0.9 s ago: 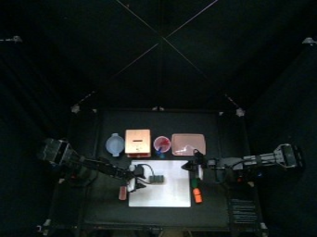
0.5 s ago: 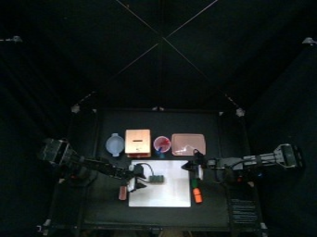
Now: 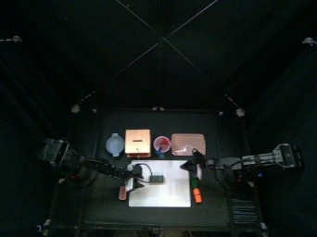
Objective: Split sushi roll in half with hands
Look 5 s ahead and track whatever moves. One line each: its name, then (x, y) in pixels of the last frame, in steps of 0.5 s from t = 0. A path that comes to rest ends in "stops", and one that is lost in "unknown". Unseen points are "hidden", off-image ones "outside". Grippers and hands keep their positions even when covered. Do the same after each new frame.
robot's left gripper: (142, 182) (146, 179) (151, 178) stops
robot's right gripper: (184, 167) (181, 168) (175, 172) (171, 176) (165, 179) (163, 180) (163, 179) (165, 179) (166, 178) (166, 178) (168, 178)

